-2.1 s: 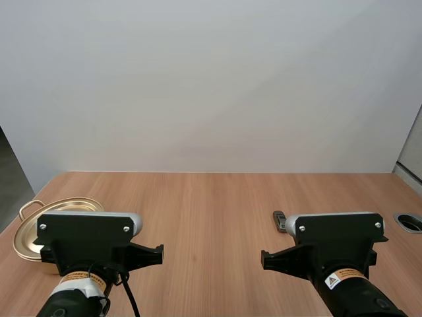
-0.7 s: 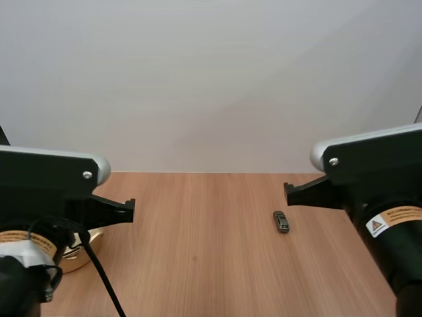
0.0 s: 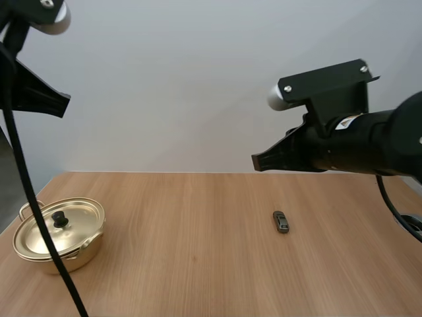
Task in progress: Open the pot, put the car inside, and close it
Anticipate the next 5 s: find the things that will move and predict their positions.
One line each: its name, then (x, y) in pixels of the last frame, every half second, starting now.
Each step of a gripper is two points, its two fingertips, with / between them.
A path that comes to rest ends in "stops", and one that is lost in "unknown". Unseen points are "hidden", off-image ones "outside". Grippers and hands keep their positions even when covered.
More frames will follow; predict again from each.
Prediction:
gold pot lid with black knob: (59, 228) (59, 228) (59, 228) (59, 228) (59, 228) (61, 219) (72, 162) (83, 63) (76, 13) (77, 4) (76, 2)
dark gray toy car: (281, 222) (281, 222) (281, 222) (281, 222) (281, 222) (281, 222) (281, 222) (281, 222) (281, 222) (281, 222) (275, 203)
robot's left gripper: outside (48, 131)/(48, 131) (25, 166)/(62, 181) (38, 203)/(71, 213) (48, 208)/(79, 215) (51, 215)/(64, 219) (65, 150)/(79, 154) (70, 38)/(88, 44) outside outside outside
robot's right gripper: (284, 147)/(284, 147) (277, 170)/(277, 170) (274, 162)/(274, 162) (274, 172)/(274, 172) (274, 175)/(274, 175) (274, 177)/(274, 177) (293, 178)/(293, 178) (281, 194)/(306, 187) (276, 205)/(304, 198) (272, 218)/(299, 213) (276, 226)/(288, 222)

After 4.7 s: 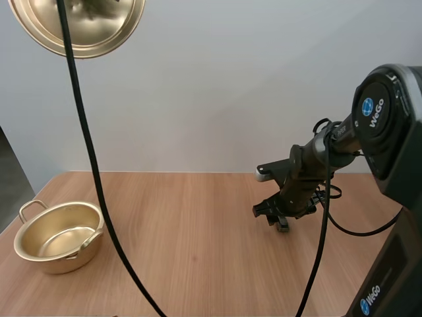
gold pot lid with black knob: (77, 3) (75, 1) hidden hidden hidden hidden (10, 53) (50, 160) (64, 213) (68, 219) (64, 221)
gold two-handled pot: (59, 237) (59, 237) (59, 237) (60, 247) (60, 242) (59, 237) (59, 237) (59, 237) (59, 237) (59, 237) (55, 240)
dark gray toy car: (281, 222) (272, 194) (173, 149) (63, 207) (60, 220) (58, 233) (78, 239) (79, 240) (79, 241) (79, 242) (75, 245)
robot's left gripper: outside outside outside outside outside outside outside (38, 151)/(56, 155) (52, 200)/(67, 202) (59, 208)/(73, 208) (55, 217)/(68, 217)
robot's right gripper: (271, 222)/(297, 216) (269, 203)/(281, 199) (178, 162)/(188, 156) (71, 207)/(81, 196) (47, 238)/(56, 224) (53, 232)/(64, 213) (102, 170)/(102, 170) (194, 92)/(194, 92) (284, 50)/(284, 50) (299, 51)/(299, 51) (298, 52)/(298, 52)

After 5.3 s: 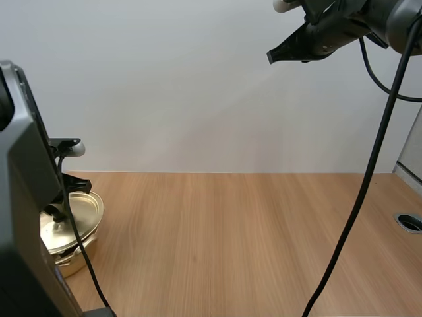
gold pot lid with black knob: (61, 223) (54, 227) (51, 227) (51, 228) (50, 230) stops
robot's left gripper: (52, 213)/(66, 213) (40, 216)/(55, 217) (40, 215)/(55, 216) (46, 225)/(60, 225) (43, 204)/(78, 204) (53, 117)/(93, 126) (90, 31)/(144, 33) (95, 76)/(152, 67) (92, 153)/(147, 159) (105, 192)/(149, 197) (107, 203)/(149, 202)
robot's right gripper: (298, 52)/(298, 52) (298, 53)/(298, 53) (298, 53)/(298, 53) (298, 54)/(298, 54) (300, 55)/(300, 55) (296, 67)/(296, 67) (299, 77)/(299, 77) (321, 102)/(321, 102) (306, 142)/(306, 142) (307, 201)/(307, 201) (313, 224)/(313, 224)

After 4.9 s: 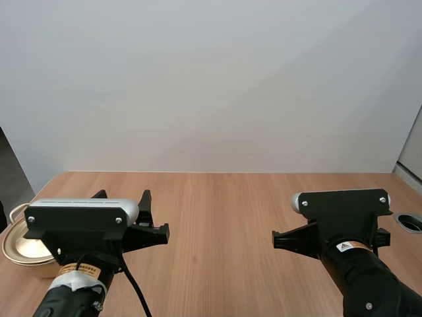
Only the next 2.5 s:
robot's left gripper: (105, 197)/(148, 197) (111, 219)/(152, 223) stops
robot's right gripper: (314, 221)/(314, 221) (305, 231)/(305, 231) (294, 221)/(294, 221) (297, 215)/(297, 215) (300, 235)/(300, 235) (300, 234)/(300, 234)

